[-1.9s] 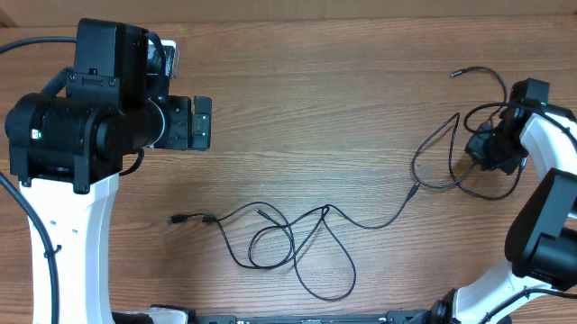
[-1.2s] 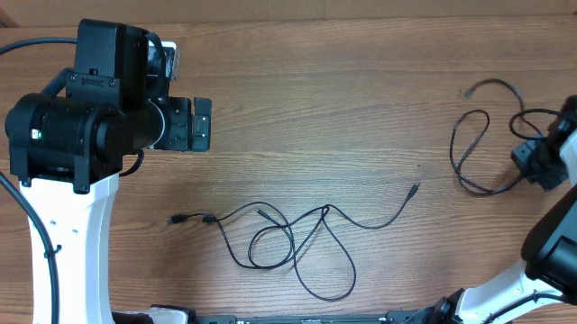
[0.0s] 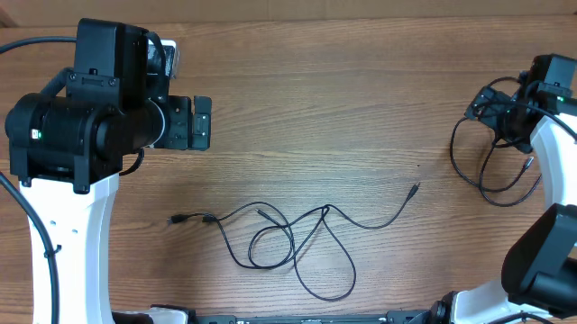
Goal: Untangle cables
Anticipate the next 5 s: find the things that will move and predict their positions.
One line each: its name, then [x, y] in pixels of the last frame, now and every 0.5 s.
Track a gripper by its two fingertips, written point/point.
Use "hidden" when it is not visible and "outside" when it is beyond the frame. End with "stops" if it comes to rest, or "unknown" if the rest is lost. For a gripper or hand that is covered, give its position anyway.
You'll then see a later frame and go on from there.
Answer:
black cable with small silver plugs: [495, 151] [498, 147] [502, 144] [503, 145] [505, 145] [505, 145] [502, 144] [494, 129] [538, 74] [550, 67] [546, 67]
robot's left gripper: [147, 117]/[207, 120] [147, 117]/[207, 119] [147, 115]/[207, 118] [157, 111]/[215, 115] [159, 107]/[216, 112] [159, 106]/[216, 112] [159, 106]/[216, 111] [160, 102]/[217, 108] [160, 100]/[217, 106] [160, 92]/[217, 98] [160, 86]/[218, 91]
robot's right gripper: [473, 110]/[512, 133] [438, 151]/[472, 154] [455, 174]/[484, 167] [455, 169]/[489, 162] [465, 176]/[508, 177] [455, 172]/[484, 174] [457, 168]/[457, 168] [462, 116]/[462, 116] [545, 7]/[545, 7] outside outside

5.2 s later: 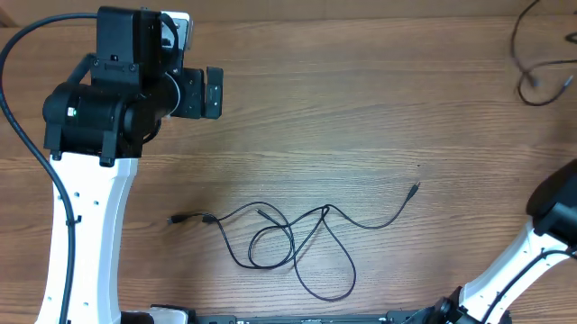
robot's left gripper: [160, 79]/[218, 84] [161, 76]/[217, 81] [162, 81]/[216, 86] [162, 83]/[216, 87] [166, 86]/[218, 91] [167, 92]/[219, 97] [166, 103]/[219, 107] [164, 101]/[220, 107] [161, 70]/[219, 76] [161, 64]/[220, 71] [136, 52]/[198, 52]
robot's right gripper: outside outside [522, 77]/[522, 77] [506, 71]/[506, 71] [516, 64]/[539, 86] [510, 38]/[538, 61] [468, 27]/[499, 47] [326, 130]/[362, 124] [291, 144]/[322, 118] [265, 153]/[308, 140] [281, 167]/[329, 171]

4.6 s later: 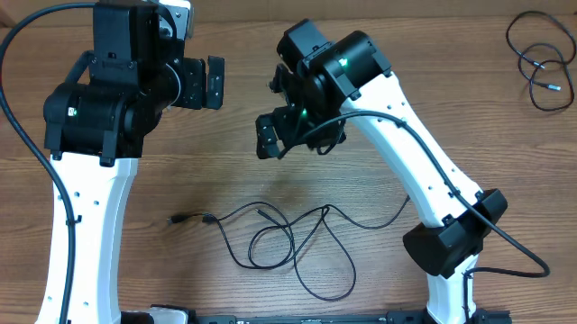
black cable with large USB plug: [247, 235] [247, 235] [245, 234] [244, 233] [242, 231] [276, 177] [311, 123] [315, 68] [379, 43] [487, 39] hidden
thin black USB cable: [333, 236] [333, 236] [330, 234] [327, 232] [325, 229] [311, 181] [298, 133] [279, 124] [262, 155] [257, 163] [257, 163]
robot's left gripper: [161, 64]/[220, 71] [116, 46]/[179, 40] [56, 49]/[118, 28] [53, 49]/[116, 27] [44, 52]/[106, 28] [42, 53]/[104, 30] [48, 61]/[110, 39] [50, 66]/[112, 45] [53, 71]/[114, 51] [66, 69]/[125, 50] [69, 68]/[129, 49]
robot's right gripper: [261, 156]/[306, 147] [286, 168]/[334, 176] [304, 198]/[344, 217] [286, 232]/[312, 243] [297, 197]/[297, 197] [308, 21]/[308, 21] outside outside outside outside outside

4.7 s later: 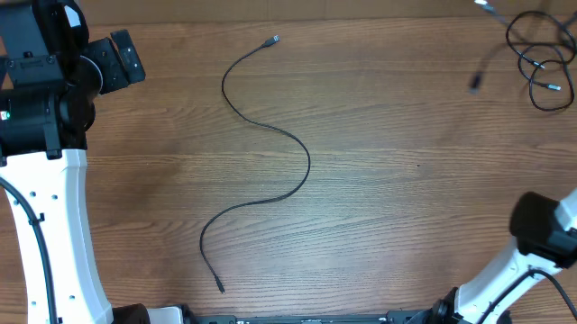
black cable with large USB plug: [523, 38] hidden hidden hidden [566, 165] [543, 114] [549, 122] [563, 151] [553, 148] [537, 137] [521, 126]
robot's left gripper: [67, 69]/[126, 50] [74, 67]/[133, 49] [84, 81]/[138, 66] [85, 83]/[138, 69] [96, 81]/[142, 70] [99, 82]/[144, 71] [99, 83]/[145, 72] [100, 85]/[145, 74] stops

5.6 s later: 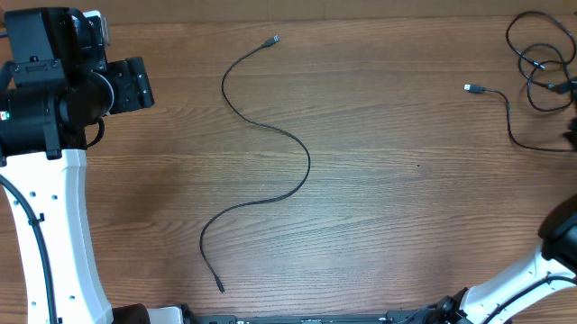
black cable with large USB plug: [520, 121] [520, 121] [520, 121] [520, 121] [521, 121] [522, 120] [522, 120] [521, 120] [520, 120] [534, 122] [547, 124]
robot's left gripper: [101, 88]/[146, 79] [101, 88]/[147, 80] [99, 80]/[145, 74] [100, 79]/[146, 73] [101, 78]/[147, 72] [101, 78]/[147, 72] [108, 79]/[151, 73] [113, 77]/[155, 71] stops
robot's right gripper: [551, 89]/[564, 131] [472, 54]/[502, 55] [508, 91]/[538, 75] [497, 106]/[520, 92] [491, 94]/[492, 94] [477, 101]/[502, 89] [483, 92]/[505, 81] [486, 90]/[506, 81] [487, 92]/[487, 92] outside outside

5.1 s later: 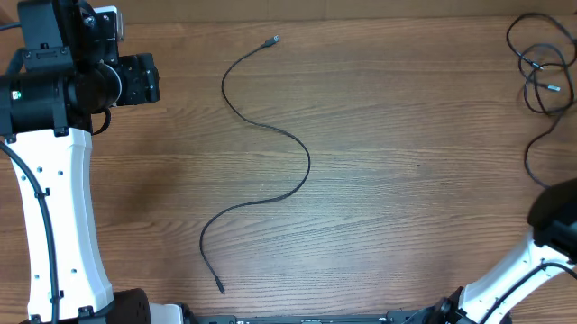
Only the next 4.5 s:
black cable with large USB plug: [550, 124] [552, 143] [555, 158] [556, 167] [556, 167] [556, 166] [556, 163] [556, 162] [558, 155] [561, 146]
robot's left gripper: [115, 80]/[157, 75] [116, 82]/[157, 78] [116, 83]/[158, 80] [116, 83]/[158, 80] [116, 84]/[158, 82] [115, 78]/[157, 77] [116, 81]/[157, 80] [119, 88]/[159, 87] [119, 89]/[159, 88] [121, 93]/[159, 92]
robot's right gripper: outside outside outside outside outside [575, 187]/[575, 187] [554, 208]/[554, 208] [564, 197]/[564, 197] [567, 191]/[567, 191] outside

